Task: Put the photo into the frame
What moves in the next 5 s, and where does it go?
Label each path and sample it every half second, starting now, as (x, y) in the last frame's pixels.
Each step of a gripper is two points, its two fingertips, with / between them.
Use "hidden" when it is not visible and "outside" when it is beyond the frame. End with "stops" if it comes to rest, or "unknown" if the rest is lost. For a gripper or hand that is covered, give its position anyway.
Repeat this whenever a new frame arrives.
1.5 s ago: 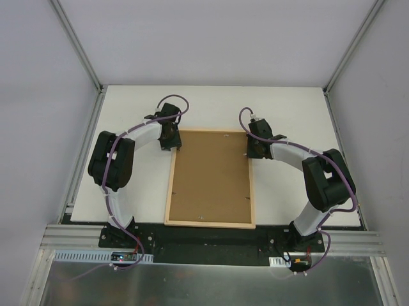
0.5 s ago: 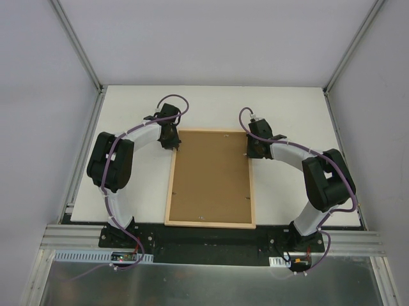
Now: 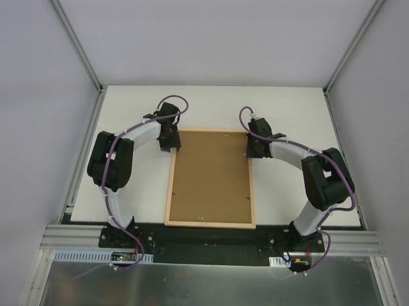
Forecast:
wooden picture frame with photo: (212, 174) (211, 174) (211, 174) (209, 174) (214, 162) (216, 158) (217, 157) (218, 158) (216, 155) (209, 157) (206, 163)
robot's left gripper: (170, 150)/(177, 149) (153, 162)/(165, 153) (155, 199)/(166, 188) (161, 205)/(171, 192) (167, 199)/(178, 186) (176, 198)/(187, 186) (177, 197)/(189, 186) (177, 190)/(183, 187) (167, 176)/(173, 175) (160, 172)/(165, 173) (155, 172)/(159, 173)
robot's right gripper: (249, 155)/(251, 156) (248, 155)/(251, 155) (245, 160)/(252, 162) (248, 163)/(249, 163) (255, 160)/(255, 160) (254, 159)/(254, 159) (253, 159)/(254, 160) (256, 164)/(258, 166) (252, 153)/(261, 156) (257, 141)/(271, 141) (255, 149)/(264, 148)

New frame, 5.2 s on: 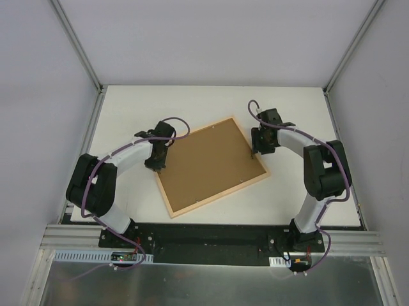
wooden picture frame with photo: (204, 163) (203, 166) (203, 167) (203, 168) (203, 168) (203, 168) (203, 168) (201, 169) (198, 169) (194, 170) (193, 170)
robot's left gripper: (154, 169)/(155, 169) (152, 161)/(157, 161) (146, 157)/(160, 154) (146, 160)/(160, 156) (146, 164)/(159, 160) (145, 166)/(159, 161) (145, 166)/(158, 161) (144, 166)/(157, 161) (142, 167)/(154, 161) (141, 161)/(153, 155) (141, 159)/(153, 153)
robot's right gripper: (253, 153)/(261, 153) (254, 158)/(259, 159) (253, 168)/(264, 171) (250, 164)/(263, 166) (251, 164)/(260, 164) (250, 164)/(261, 163) (250, 165)/(259, 164) (250, 166)/(257, 166) (246, 169)/(254, 167) (242, 170)/(252, 168) (242, 172)/(250, 171)

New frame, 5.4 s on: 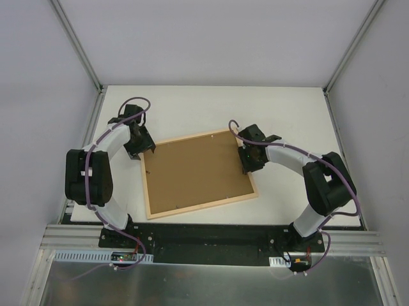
wooden picture frame with photo: (192, 170) (191, 170) (191, 169) (190, 167) (189, 165) (189, 163) (189, 163) (192, 162) (198, 161) (202, 161) (202, 161)
robot's left gripper: (140, 158)/(152, 151) (139, 159)/(151, 153) (140, 160)/(152, 153) (140, 165)/(153, 158) (141, 165)/(153, 159) (141, 165)/(154, 159) (140, 164)/(153, 158) (138, 164)/(150, 158) (143, 163)/(154, 157) (147, 164)/(157, 156) (148, 165)/(154, 159)
robot's right gripper: (244, 172)/(250, 171) (244, 171)/(249, 170) (244, 169)/(248, 168) (243, 166)/(247, 166) (240, 160)/(249, 160) (238, 159)/(247, 158) (239, 153)/(245, 152) (245, 152)/(247, 152) (253, 154)/(255, 154) stops

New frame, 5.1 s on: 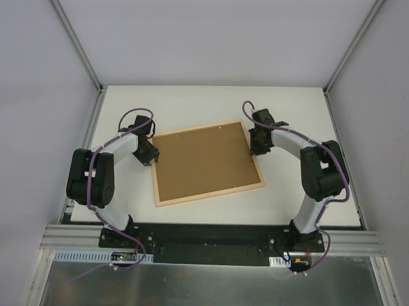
robot's left gripper: (150, 164)/(154, 160) (151, 163)/(155, 160) (152, 165)/(156, 162) (152, 165)/(155, 163) (150, 157)/(154, 155) (150, 155)/(153, 153) (150, 156)/(153, 154) (150, 160)/(159, 155) (165, 151)/(179, 148) (184, 163)/(200, 169) (213, 173)/(225, 190)

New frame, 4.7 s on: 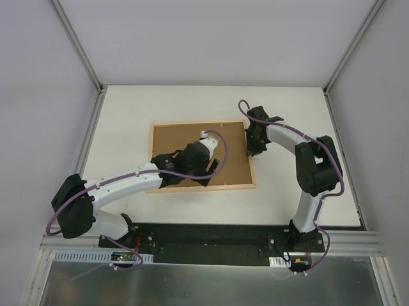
wooden picture frame with photo: (201, 155) (203, 154) (204, 154) (205, 153) (206, 150) (213, 141) (222, 118) (207, 115) (195, 108) (201, 141) (209, 148)
robot's left gripper: (194, 166)/(209, 176) (223, 178)/(232, 196) (230, 176)/(234, 193) (229, 176)/(231, 183) (232, 174)/(232, 177) (243, 150)/(244, 154) (246, 111)/(249, 115) (232, 89)/(237, 93) (176, 63)/(181, 62) (179, 103)/(181, 101) (184, 119)/(186, 117)
robot's right gripper: (250, 155)/(251, 155) (255, 154)/(256, 154) (256, 155)/(257, 156) (256, 155)/(257, 155) (253, 150)/(263, 151) (290, 118)/(306, 123) (303, 122)/(319, 129) (293, 132)/(305, 138) (281, 139)/(292, 143) (273, 145)/(283, 149) (266, 148)/(275, 152)

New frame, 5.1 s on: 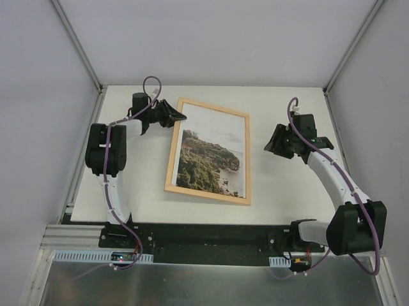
wooden picture frame with photo: (210, 149) (210, 155) (207, 157) (207, 159) (207, 159) (207, 159) (208, 158) stops
robot's left gripper: (184, 120)/(186, 117) (181, 133)/(187, 125) (173, 135)/(183, 126) (166, 132)/(179, 124) (144, 134)/(155, 128) (148, 153)/(155, 150) (160, 151)/(166, 148) (163, 148)/(170, 145) (158, 147)/(171, 141) (158, 142)/(179, 137) (158, 151)/(179, 151)
robot's right gripper: (266, 148)/(275, 152) (264, 150)/(272, 153) (263, 151)/(271, 154) (262, 152)/(271, 156) (263, 159)/(271, 162) (258, 165)/(262, 166) (252, 168)/(256, 169) (252, 172)/(255, 172) (255, 164)/(262, 165) (253, 137)/(274, 141) (248, 138)/(267, 143)

